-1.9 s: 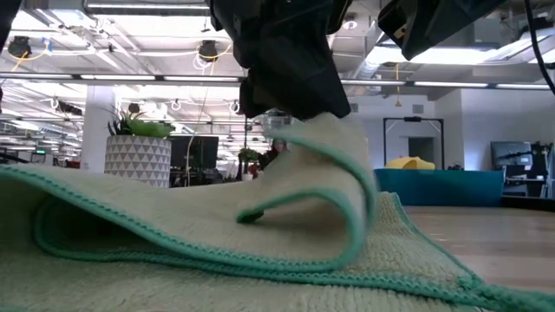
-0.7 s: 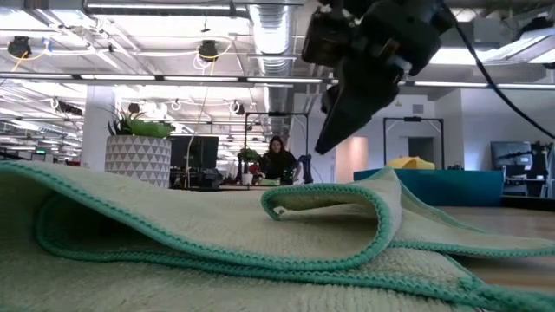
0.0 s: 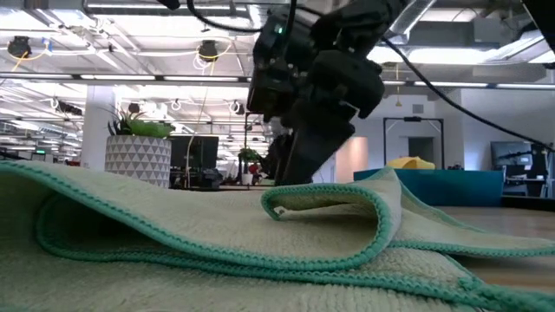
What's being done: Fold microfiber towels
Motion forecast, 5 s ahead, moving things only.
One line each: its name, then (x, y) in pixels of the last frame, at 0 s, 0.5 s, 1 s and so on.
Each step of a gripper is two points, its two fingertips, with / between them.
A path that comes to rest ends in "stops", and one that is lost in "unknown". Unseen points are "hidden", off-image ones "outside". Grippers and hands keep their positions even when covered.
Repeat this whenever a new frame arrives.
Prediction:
green microfiber towel: (256, 241) (256, 240) (253, 237) (301, 231) (357, 214) (396, 188) (420, 171) (422, 164) (423, 158) (423, 158) (420, 165)
robot's left gripper: (178, 8)/outside (177, 9)/outside (176, 9)/outside (176, 9)/outside (177, 11)/(179, 1) (176, 12)/(178, 2) (177, 12)/(179, 3) (188, 25)/(192, 18) (195, 36)/(201, 31) (194, 43)/(200, 39) (194, 43)/(200, 39)
robot's right gripper: (288, 189)/(275, 203) (298, 200)/(277, 219) (279, 218)/(276, 219) (317, 218)/(316, 219) (354, 175)/(353, 175) (386, 154)/(386, 154) (405, 153)/(404, 152) (414, 139)/(414, 139) (405, 144)/(405, 143) (404, 155)/(403, 148) (403, 135)/(401, 122)

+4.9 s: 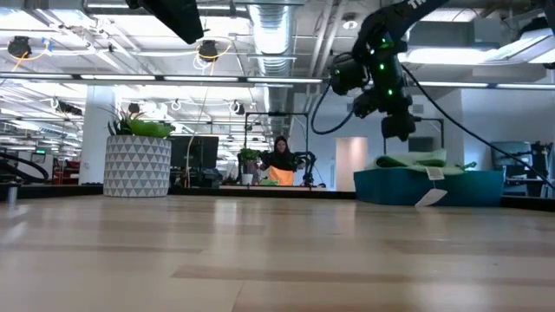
robot's left gripper: (194, 43)/(200, 39) (166, 46)/(167, 46) (166, 36)/(166, 36) (159, 22)/(159, 22) (136, 34)/(136, 34) (134, 49)/(134, 49) (137, 83)/(137, 83) (129, 77)/(129, 77) stops
robot's right gripper: (405, 141)/(403, 128) (390, 119)/(390, 118) (377, 47)/(377, 47) (383, 18)/(383, 19) (400, 37)/(400, 38) (401, 59)/(400, 60) (406, 69)/(406, 69) (406, 88)/(405, 89) (405, 101)/(403, 102) (404, 107)/(403, 108) (405, 107)/(403, 108)

